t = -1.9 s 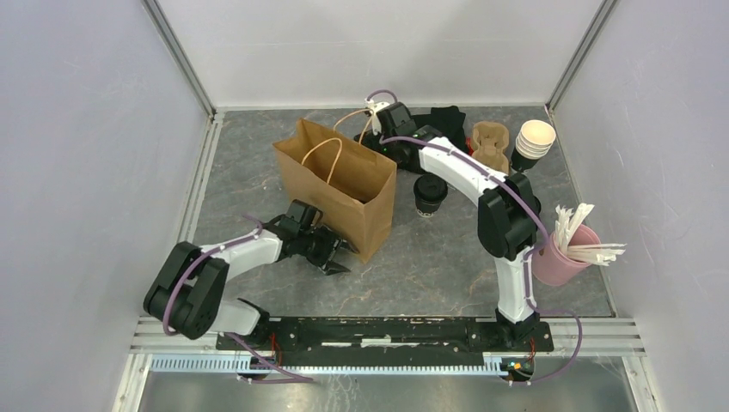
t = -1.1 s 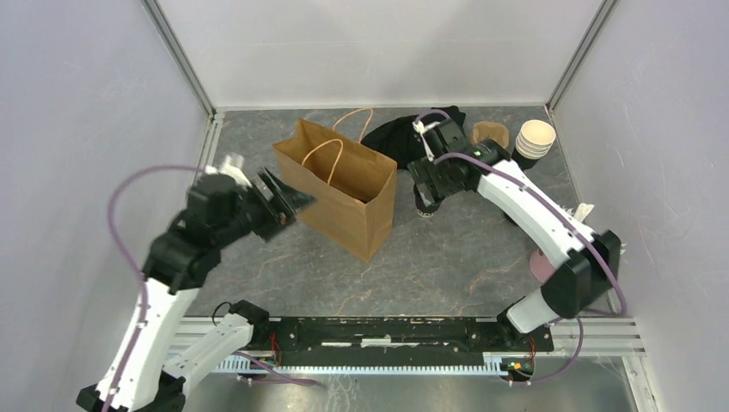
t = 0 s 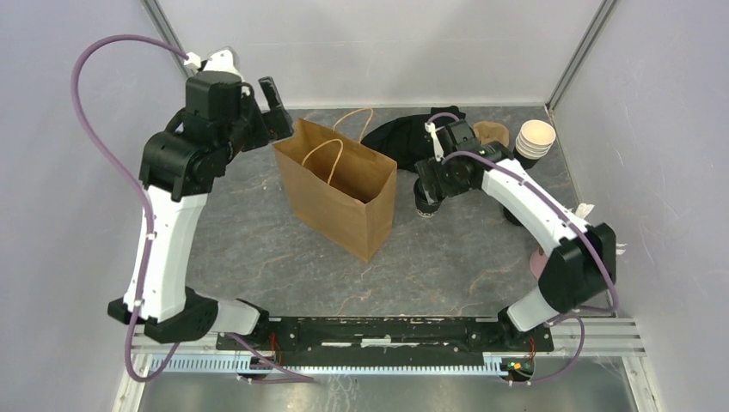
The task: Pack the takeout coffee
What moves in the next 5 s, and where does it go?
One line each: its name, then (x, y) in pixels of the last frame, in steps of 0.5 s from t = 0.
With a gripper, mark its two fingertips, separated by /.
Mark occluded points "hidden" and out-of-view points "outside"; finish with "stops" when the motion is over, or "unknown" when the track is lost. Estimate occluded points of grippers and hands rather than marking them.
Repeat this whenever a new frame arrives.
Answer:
black lidded coffee cup: (429, 195) (429, 195) (429, 195) (430, 195) (431, 194) (436, 189) (447, 186) (458, 185) (452, 179) (446, 172) (440, 163)
robot's left gripper: (250, 130)/(288, 118) (239, 131)/(278, 118) (244, 130)/(282, 117) (244, 130)/(282, 117) (242, 133)/(280, 120) (248, 139)/(286, 126) (267, 139)/(302, 133) (283, 142)/(306, 141) (287, 142)/(306, 140) (292, 142)/(305, 141) (291, 146)/(298, 146)
robot's right gripper: (430, 199)/(459, 189) (420, 183)/(449, 174) (420, 187)/(447, 178) (421, 190)/(447, 182) (422, 190)/(445, 182) (424, 189)/(445, 181) (447, 185)/(471, 176) (456, 186)/(481, 176) (453, 179)/(478, 167) (445, 174)/(469, 161) (440, 163)/(463, 149)

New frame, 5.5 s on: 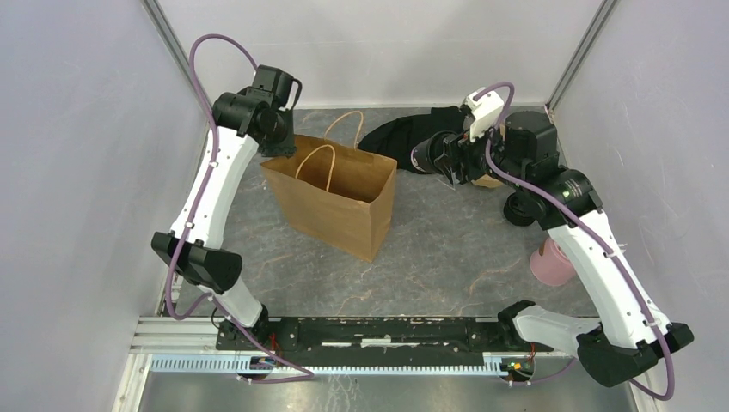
brown paper bag: (334, 191) (330, 190) (327, 193) (327, 193) (328, 193) (334, 197) (335, 201) (335, 202) (335, 205) (335, 207) (337, 216)
black lidded coffee cup: (434, 154) (433, 146) (430, 141) (423, 147) (405, 140) (375, 157) (370, 171) (366, 181) (332, 209) (324, 224) (341, 209)
robot's left gripper: (280, 155)/(287, 154) (285, 151)/(285, 151) (275, 163)/(283, 162) (278, 163)/(279, 163) (280, 157)/(280, 157) (287, 166)/(287, 166) (284, 170)/(284, 170) (286, 172)/(286, 172) (288, 171)/(288, 171) (286, 171)/(286, 171) (286, 181)/(286, 181)
robot's right gripper: (438, 159)/(461, 144) (437, 150)/(460, 135) (433, 145)/(457, 130) (434, 154)/(457, 140) (422, 141)/(441, 123) (380, 166)/(394, 149) (382, 170)/(398, 150) (378, 180)/(393, 159) (350, 204)/(362, 183) (341, 227)/(350, 202) (355, 218)/(367, 190)

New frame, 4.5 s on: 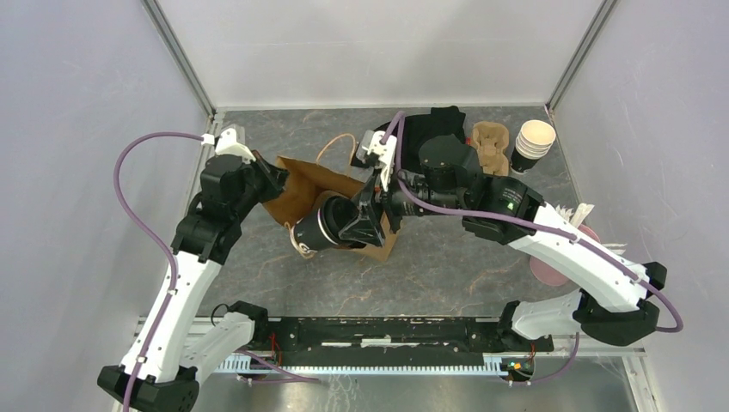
brown paper bag: (335, 207) (337, 216) (335, 210) (336, 209) (338, 210) (340, 211) (342, 212) (342, 213) (344, 215) stops
black lidded coffee cup: (323, 225) (343, 207) (348, 212) (350, 215) (349, 216) (346, 216) (343, 215) (347, 213) (346, 212) (338, 213) (330, 214)
robot's left gripper: (286, 171)/(286, 171) (286, 180)/(286, 180) (283, 180)/(283, 180) (284, 187)/(284, 187) (287, 190)/(287, 190) (288, 193)/(288, 193) (288, 200)/(288, 200) (289, 203)/(289, 203) (292, 206)/(292, 206) (292, 216)/(292, 216) (293, 217)/(293, 217)
robot's right gripper: (341, 230)/(349, 204) (355, 215)/(368, 188) (356, 221)/(367, 192) (352, 225)/(362, 196) (355, 233)/(365, 204) (358, 235)/(364, 206) (346, 235)/(349, 207) (350, 233)/(355, 206) (348, 232)/(346, 207) (342, 224)/(339, 200) (334, 227)/(329, 203)

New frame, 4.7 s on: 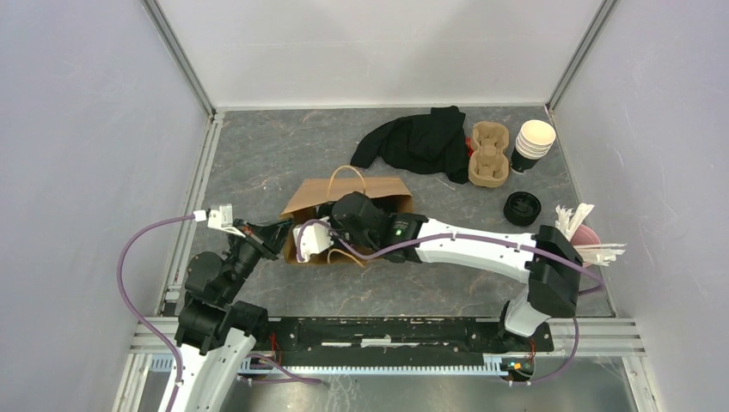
robot's left gripper: (293, 217)/(293, 217) (293, 215)/(293, 215) (293, 215)/(293, 215) (293, 215)/(293, 215) (293, 213)/(293, 213) (292, 212)/(292, 212) (286, 211)/(286, 211) (286, 209)/(286, 209) stops
robot's right gripper: (336, 225)/(331, 201) (333, 220)/(329, 197) (333, 217)/(331, 194) (330, 217)/(328, 194) (328, 217)/(327, 193) (326, 216)/(326, 193) (329, 223)/(328, 196) (326, 228)/(326, 195) (325, 232)/(328, 197) (337, 226)/(342, 193) (351, 224)/(355, 195)

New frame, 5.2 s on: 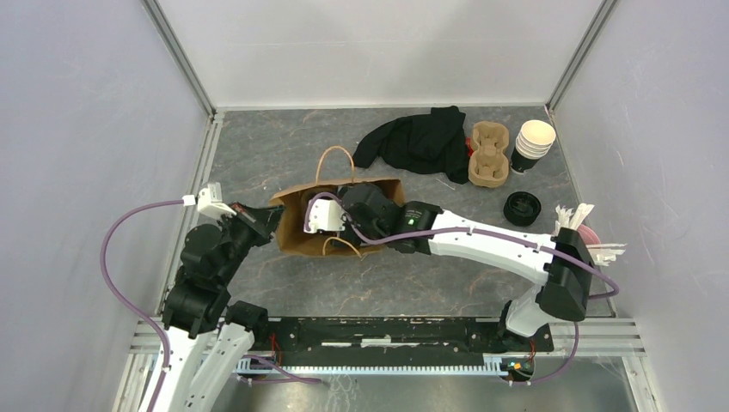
brown paper bag: (337, 213) (335, 198) (329, 196) (319, 185) stops
white wrapped straw: (563, 233) (563, 233) (563, 233) hidden hidden (563, 233) hidden hidden hidden (583, 216) (542, 148)
robot's left gripper: (282, 205)/(282, 205) (278, 195)/(278, 195) (274, 186)/(274, 186) (262, 187)/(268, 182) (245, 190)/(269, 173) (241, 174)/(273, 172) (253, 172)/(288, 178) (254, 166)/(290, 171) (249, 165)/(286, 170) (250, 164)/(287, 168) (241, 155)/(279, 159)
robot's right gripper: (353, 226)/(356, 196) (336, 203)/(345, 174) (369, 133)/(393, 112) (448, 140)/(477, 127) (516, 178)/(548, 177) (560, 200)/(581, 205) (559, 227)/(570, 230) (559, 234)/(567, 235) (562, 231)/(562, 231) (584, 213)/(584, 213) (609, 154)/(609, 154)

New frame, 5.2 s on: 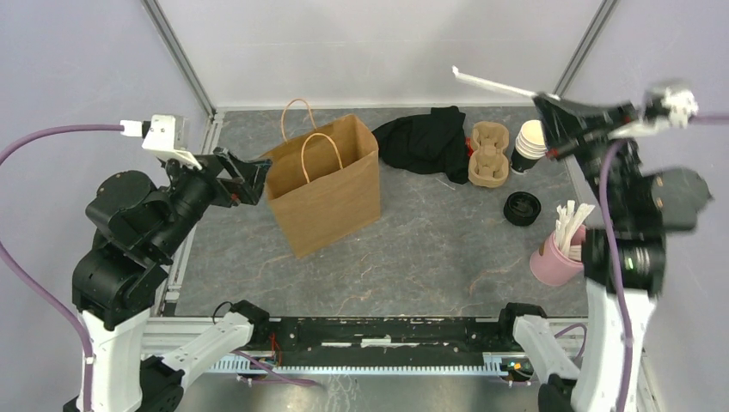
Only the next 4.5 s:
white wrapped straw: (505, 86) (372, 108) (329, 127) (293, 172) (278, 188) stops
robot's left gripper: (231, 154)/(270, 156) (211, 177)/(245, 172) (203, 193)/(233, 184) (198, 199)/(226, 189) (224, 191)/(253, 182) (239, 172)/(273, 169) (232, 163)/(269, 165) (221, 164)/(259, 165) stops
robot's right gripper: (539, 92)/(539, 92) (405, 89)/(405, 89) (344, 108)/(344, 108) (318, 139)/(331, 126) (421, 133)/(444, 120) (525, 206)/(541, 208) (538, 225)/(554, 228) (556, 231)/(570, 235) (561, 227)/(561, 227) (598, 195)/(598, 195)

